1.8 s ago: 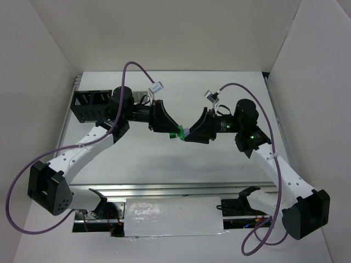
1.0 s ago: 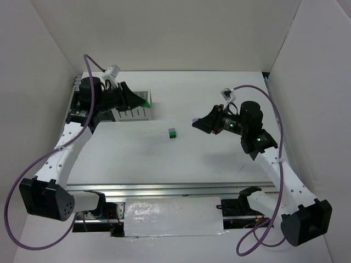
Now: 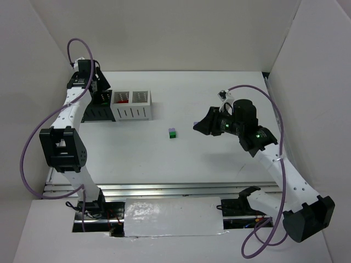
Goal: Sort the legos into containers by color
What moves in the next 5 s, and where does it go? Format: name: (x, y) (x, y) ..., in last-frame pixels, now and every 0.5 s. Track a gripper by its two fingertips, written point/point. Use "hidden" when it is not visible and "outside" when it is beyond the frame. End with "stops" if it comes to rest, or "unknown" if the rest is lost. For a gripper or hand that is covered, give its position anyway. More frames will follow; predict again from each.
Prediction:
purple lego brick: (197, 125) (191, 119) (180, 116) (175, 114) (171, 107) hidden hidden hidden hidden hidden hidden
robot's left gripper: (89, 95)/(104, 87) (112, 97)/(128, 95) (165, 99)/(177, 116) (172, 103)/(180, 120) (175, 109)/(179, 118) (109, 81)/(117, 80) (72, 95)/(79, 92) (71, 102)/(86, 93) (79, 94)/(97, 85) (93, 124)/(111, 117) (97, 126)/(115, 119)
robot's right gripper: (194, 127)/(199, 127) (189, 121)/(193, 122) (177, 116)/(179, 121) (173, 115)/(174, 119) (171, 112)/(172, 121) (189, 110)/(195, 121) (191, 118)/(200, 127) (187, 117)/(197, 126) (166, 129)/(183, 130) (167, 133)/(180, 132) (169, 135)/(177, 134)

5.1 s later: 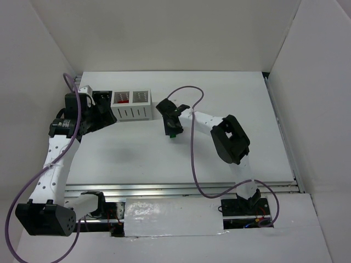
green lego brick: (172, 134) hidden (167, 137) (167, 134) hidden (170, 134) (175, 135) (175, 133) (178, 123) (183, 111) (178, 111)
purple lego brick: hidden (165, 136) (165, 133) (164, 130) (159, 126) (133, 110) (92, 94) (81, 95) hidden hidden hidden
robot's left gripper: (97, 125)/(115, 119) (125, 122)/(138, 116) (159, 125)/(166, 117) (162, 127)/(168, 120) (164, 127)/(168, 124) (136, 105)/(140, 101) (81, 95)/(87, 90) (72, 97)/(85, 88) (99, 95)/(115, 90) (162, 99)/(173, 118) (170, 100)/(179, 117)
robot's right gripper: (170, 135)/(176, 134) (165, 139)/(171, 136) (164, 137)/(168, 132) (163, 133)/(168, 128) (164, 132)/(168, 127) (171, 137)/(176, 133) (173, 134)/(178, 130) (174, 134)/(179, 130) (181, 116)/(186, 117) (181, 106)/(182, 112) (176, 108)/(176, 114)

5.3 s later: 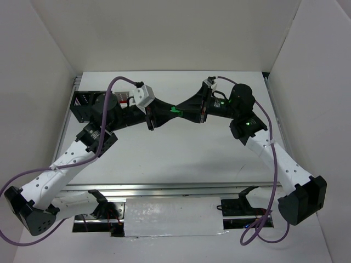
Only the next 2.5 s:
green lego brick: (176, 112) (171, 99) (109, 100) (101, 102) hidden hidden
robot's left gripper: (176, 107)/(178, 113) (168, 96)/(172, 101) (97, 96)/(102, 95) (90, 100)/(102, 96) (83, 98)/(102, 91) (66, 127)/(90, 119)
robot's right gripper: (175, 108)/(175, 113) (180, 100)/(181, 114) (199, 107)/(207, 118) (201, 114)/(212, 123) (218, 103)/(235, 109) (256, 120)/(279, 126)

